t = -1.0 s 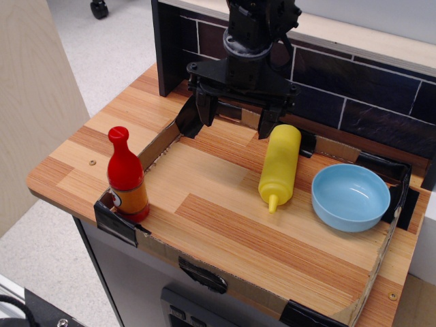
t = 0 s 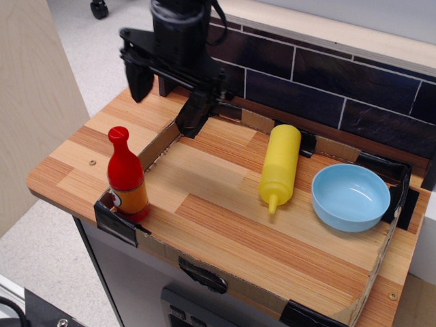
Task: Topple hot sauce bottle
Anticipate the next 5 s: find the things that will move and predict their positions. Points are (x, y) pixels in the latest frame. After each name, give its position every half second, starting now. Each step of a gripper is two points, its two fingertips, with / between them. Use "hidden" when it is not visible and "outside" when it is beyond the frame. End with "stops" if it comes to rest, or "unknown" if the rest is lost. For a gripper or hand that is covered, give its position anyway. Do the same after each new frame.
red hot sauce bottle: (127, 178) (127, 178) (127, 178) (128, 179) (131, 181) (176, 201) (234, 221) (279, 247) (307, 262) (284, 260) (268, 265)
black robot gripper: (138, 102)/(189, 130) (114, 111)/(159, 145) (89, 128)/(128, 168) (95, 140)/(133, 174) (113, 150)/(132, 163) (149, 168)/(175, 171) (196, 189)/(228, 181) (244, 220)/(270, 204) (259, 228)/(279, 213) (232, 237)/(252, 222) (203, 251)/(242, 230)

